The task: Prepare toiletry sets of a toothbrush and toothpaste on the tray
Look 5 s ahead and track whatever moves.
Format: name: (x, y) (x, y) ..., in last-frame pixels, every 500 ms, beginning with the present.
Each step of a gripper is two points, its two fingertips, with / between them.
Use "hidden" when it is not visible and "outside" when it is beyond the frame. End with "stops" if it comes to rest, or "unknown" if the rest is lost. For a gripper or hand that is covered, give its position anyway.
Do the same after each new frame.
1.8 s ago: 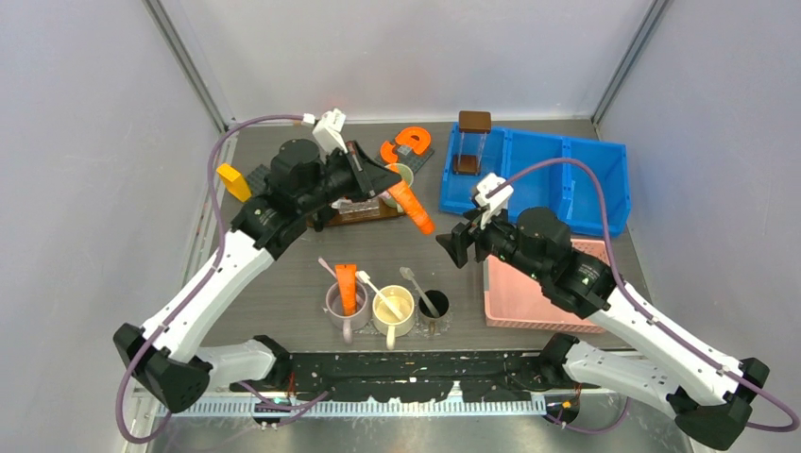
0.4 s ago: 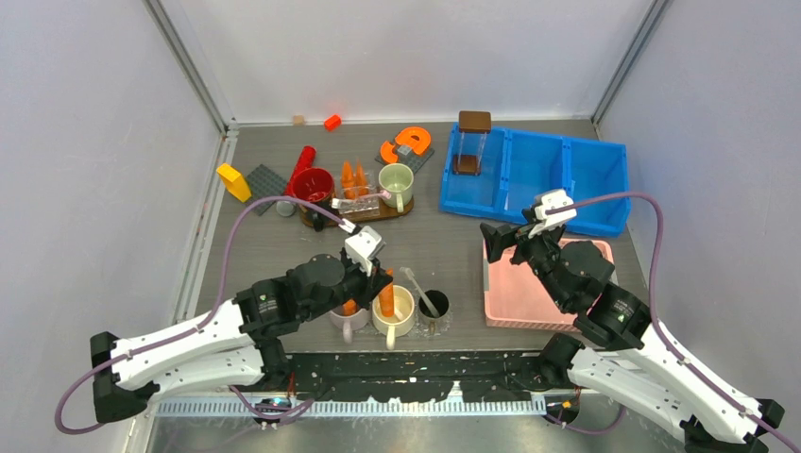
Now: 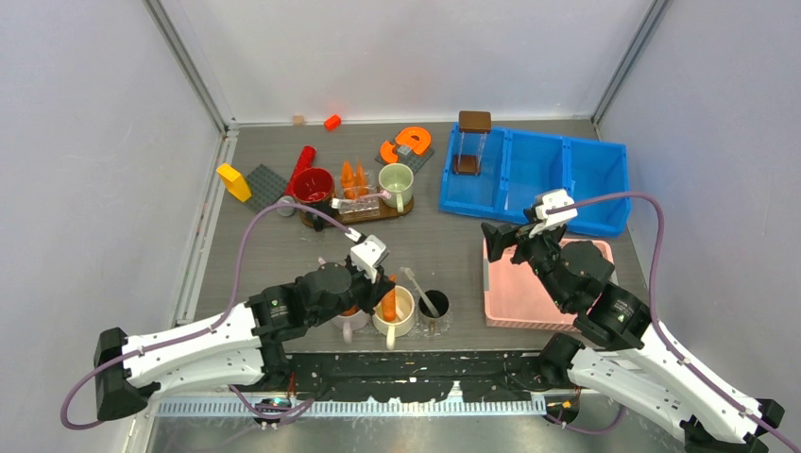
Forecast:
blue toothpaste tube: hidden hidden hidden hidden hidden hidden hidden hidden (577, 203) (584, 197) (592, 190)
robot's left gripper: (392, 281)/(393, 281) (384, 275)/(400, 287) (362, 244)/(394, 265) (318, 213)/(359, 227) (277, 196)/(322, 200) (272, 201)/(316, 206) stops
robot's right gripper: (483, 223)/(522, 210) (482, 222)/(522, 209) (484, 215)/(526, 205) (499, 193)/(543, 191) (551, 175)/(588, 189) (582, 180)/(604, 199) (575, 196)/(589, 211) (570, 192)/(585, 205) (567, 197)/(580, 207) (575, 202)/(581, 206) (593, 193)/(598, 196)

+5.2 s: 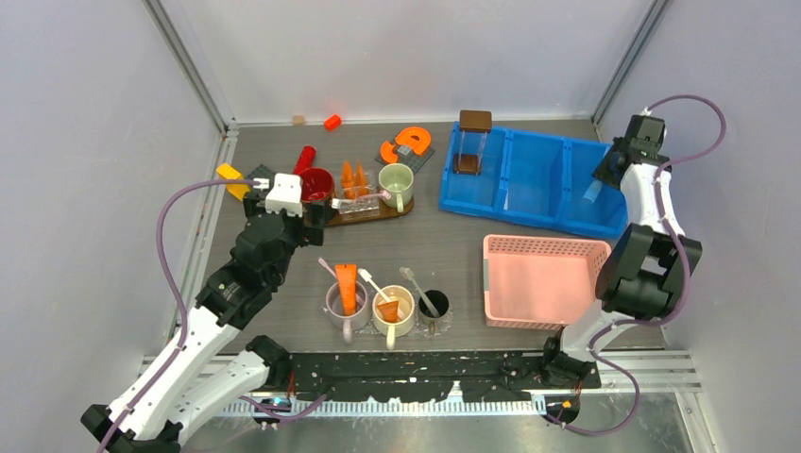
blue toothpaste tube: (595, 188) (555, 174) (508, 163) (459, 200) (438, 224) (438, 230) (433, 234) (439, 262) (437, 289) (433, 298) (432, 304)
robot's left gripper: (274, 205)/(316, 210) (290, 197)/(331, 205) (324, 193)/(360, 202) (377, 199)/(406, 203) (411, 197)/(433, 199) (432, 208)/(437, 208) (425, 211)/(426, 211) (441, 241)/(443, 242) (443, 265)/(444, 266) (444, 278)/(445, 279) (439, 278)/(447, 288)
robot's right gripper: (598, 177)/(604, 180) (554, 159)/(560, 161) (507, 177)/(513, 176) (457, 215)/(462, 211) (437, 234)/(442, 230) (441, 236)/(446, 231) (442, 241)/(471, 218) (486, 221)/(528, 209) (506, 216)/(550, 210) stops

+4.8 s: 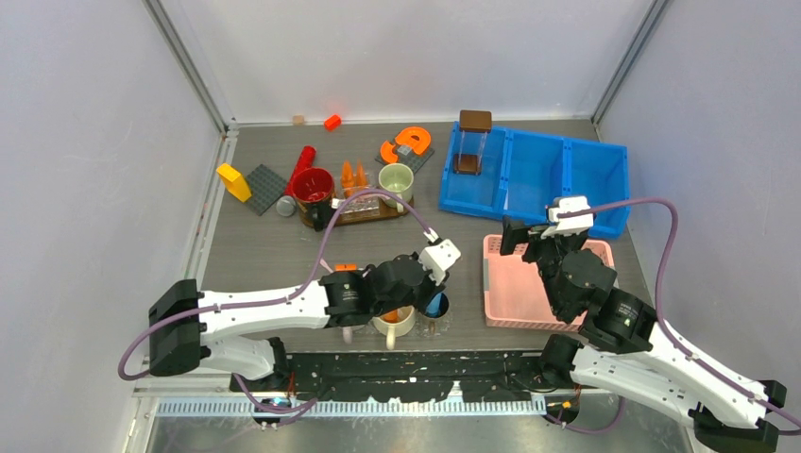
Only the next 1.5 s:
robot's left gripper: (442, 282)/(444, 285) (433, 266)/(452, 288) (393, 206)/(427, 227) (248, 195)/(295, 192)
robot's right gripper: (504, 216)/(549, 210) (504, 215)/(549, 210) (516, 213)/(562, 211) (563, 211)/(610, 221)

